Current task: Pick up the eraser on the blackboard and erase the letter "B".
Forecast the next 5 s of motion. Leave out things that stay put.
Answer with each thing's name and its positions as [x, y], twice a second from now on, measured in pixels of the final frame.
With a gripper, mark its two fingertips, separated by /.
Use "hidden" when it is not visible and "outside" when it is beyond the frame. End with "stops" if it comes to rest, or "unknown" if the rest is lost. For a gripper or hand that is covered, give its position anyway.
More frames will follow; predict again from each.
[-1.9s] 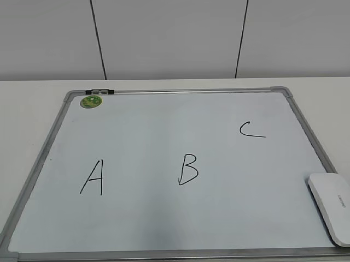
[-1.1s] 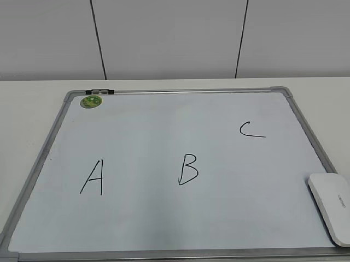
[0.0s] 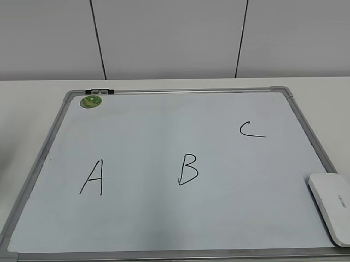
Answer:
robot's left gripper: outside outside/[11, 127] [25, 129]/[42, 128] [34, 153]/[50, 152] [38, 162]/[53, 161] [48, 161]/[49, 160] [48, 161]/[49, 161] [48, 161]/[49, 161] [49, 161]/[51, 160] stops
robot's right gripper: outside outside outside outside outside outside outside outside outside outside [326, 209]/outside

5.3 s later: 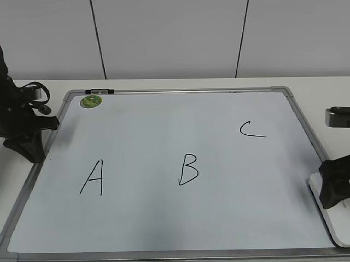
white board eraser: [337, 209] [337, 209] [337, 209] [337, 209] [314, 186] [290, 163] [260, 151] [220, 158] [202, 164] [190, 170] [173, 177]
robot's right gripper: [327, 207]/outside [321, 212]/outside [317, 203]/outside [317, 208]/outside [320, 208]/outside [295, 162]/[325, 163] [230, 142]/[254, 136] [194, 156]/[216, 147] [190, 162]/[212, 153] [169, 172]/[191, 160] [153, 178]/[175, 164]

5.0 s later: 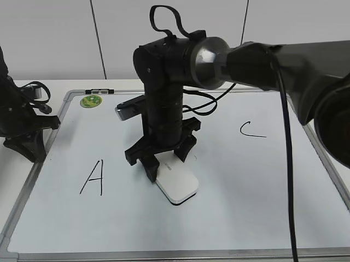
white board eraser: [173, 177] [173, 177] [185, 166] [207, 152] [234, 130] [302, 131] [325, 159] [324, 158] [320, 159] [319, 162] [319, 162]
robot's left gripper: [50, 160]/[55, 160] [50, 161]/[55, 160] [48, 161]/[54, 160] [48, 161]/[54, 160] [48, 161]/[54, 160] [47, 161]/[54, 160] [47, 161]/[54, 160] [47, 161]/[54, 160] [47, 161]/[54, 160] [47, 161]/[54, 160] [36, 144]/[56, 142]
robot's right gripper: [153, 178]/[175, 164] [155, 176]/[178, 163] [169, 164]/[191, 155] [192, 150]/[214, 144] [215, 130]/[238, 123] [281, 130]/[308, 126] [305, 158]/[334, 156] [308, 154]/[336, 151] [302, 161]/[329, 157] [299, 162]/[328, 159] [293, 140]/[324, 137]

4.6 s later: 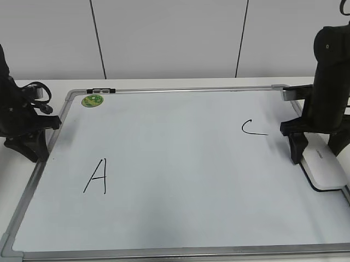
robot's left gripper: [47, 161]/[54, 160] [30, 135]/[56, 133] [9, 113]/[41, 111] outside outside outside stops
robot's right gripper: [297, 162]/[328, 159] [294, 136]/[326, 133] [313, 123]/[345, 122] [309, 146]/[345, 141] [326, 176]/outside outside outside stops

